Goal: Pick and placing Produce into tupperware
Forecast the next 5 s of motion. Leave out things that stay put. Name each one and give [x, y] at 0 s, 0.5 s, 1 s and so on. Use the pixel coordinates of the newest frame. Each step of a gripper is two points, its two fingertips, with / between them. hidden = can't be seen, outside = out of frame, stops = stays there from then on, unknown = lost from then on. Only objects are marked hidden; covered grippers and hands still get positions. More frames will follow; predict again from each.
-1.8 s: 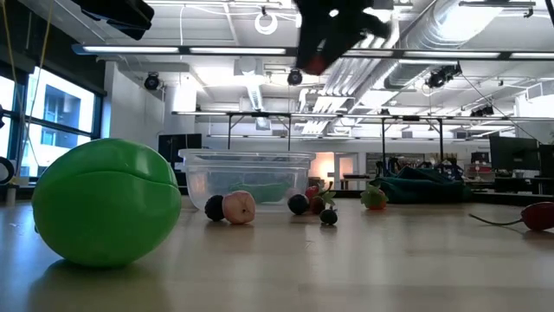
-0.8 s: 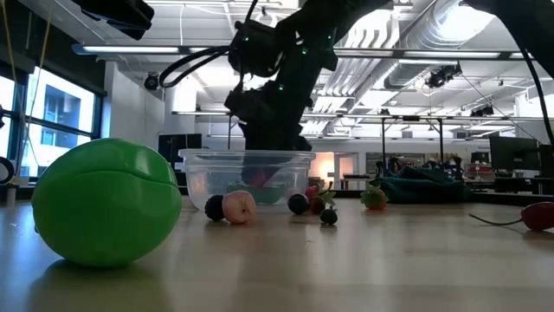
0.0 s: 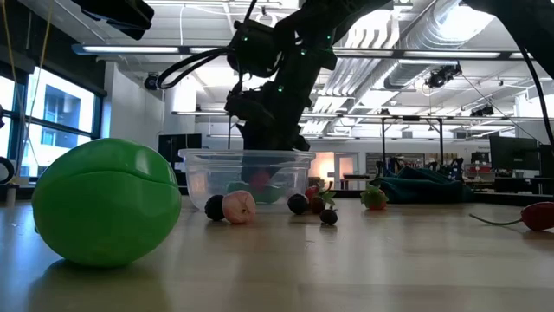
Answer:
pinkish-red toy strawberry: [259, 179] [256, 184] [254, 189] stops
robot's right gripper: [244, 181]/[257, 185] [241, 136]/[253, 140] [321, 56]/[333, 61] outside/[437, 13] [542, 110]/outside [487, 137]/[512, 152] [511, 200]/[534, 205] [535, 211]/outside [541, 228]/outside [542, 228]/outside [539, 223]/[548, 224]

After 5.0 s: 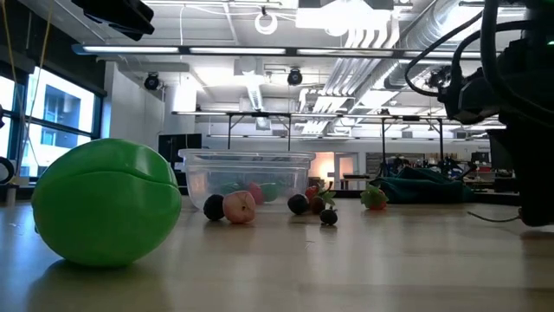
dark red toy cherry with long stem: [536, 212] [417, 63] [278, 55] [258, 156] [254, 172] [255, 177] [256, 181] [254, 185] [253, 188] stops
robot's right gripper: [539, 223]/[548, 224] [405, 73]/[412, 78] [267, 61]/[273, 65] [247, 165]/[252, 167] [246, 175]/[251, 176] [249, 175]/[254, 177] [253, 183]/[259, 184] [250, 182]/[256, 184] [248, 179]/[257, 181] [296, 75]/[305, 81] outside

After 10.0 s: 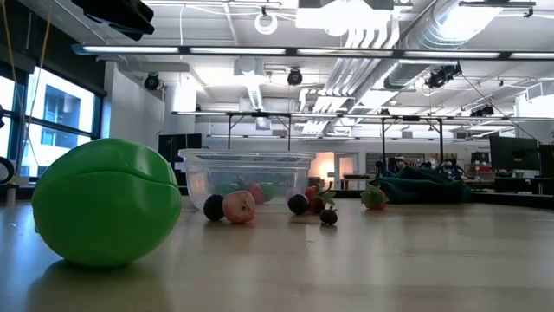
small light green toy vegetable: hidden hidden [525, 124] [376, 93] [262, 103] [247, 163] [250, 173] [249, 179] [246, 184] stops
robot's right gripper: outside outside [545, 152]/outside [319, 61]/[346, 74] [240, 114]/[261, 123] [227, 163]/[247, 170] [233, 175]/[253, 180] [232, 175]/[255, 180] [230, 173]/[253, 179] [246, 95]/[268, 99] [294, 18]/[320, 25]

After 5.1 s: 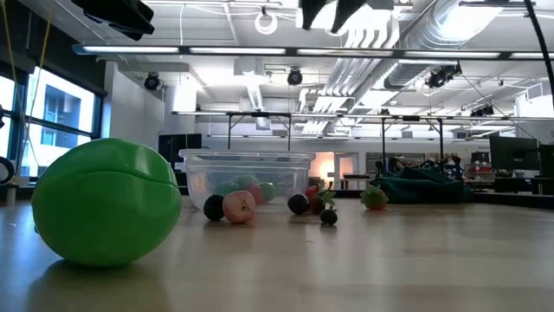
red toy strawberry with green leaves: [374, 198] [374, 198] [374, 198] [374, 198] [376, 198] [378, 198] [379, 198] [370, 181] [354, 151] [308, 97] [286, 127]
robot's right gripper: [309, 30]/[335, 34] [362, 111]/[390, 116] [353, 161]/[381, 172] [357, 191]/[384, 198] [360, 205]/[386, 210] [361, 206]/[384, 210] [366, 208]/[382, 210] [365, 207]/[379, 209] [347, 169]/[360, 175] [290, 81]/[297, 94] [274, 131]/[280, 135]

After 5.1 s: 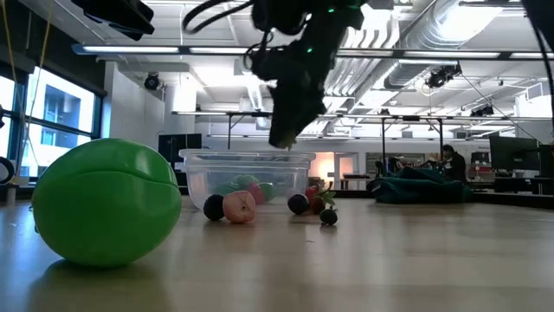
red toy strawberry with green leaves: [283, 138] [274, 178] [274, 184] [280, 191] stops
robot's right gripper: [273, 143]/[279, 146] [265, 183]/[271, 183] [265, 187]/[271, 187] [263, 187]/[271, 187] [256, 157]/[265, 157] [278, 121]/[288, 123] [301, 139]/[316, 148] [285, 157]/[306, 167] [286, 167]/[307, 175] [281, 179]/[304, 188] [282, 183]/[306, 191]

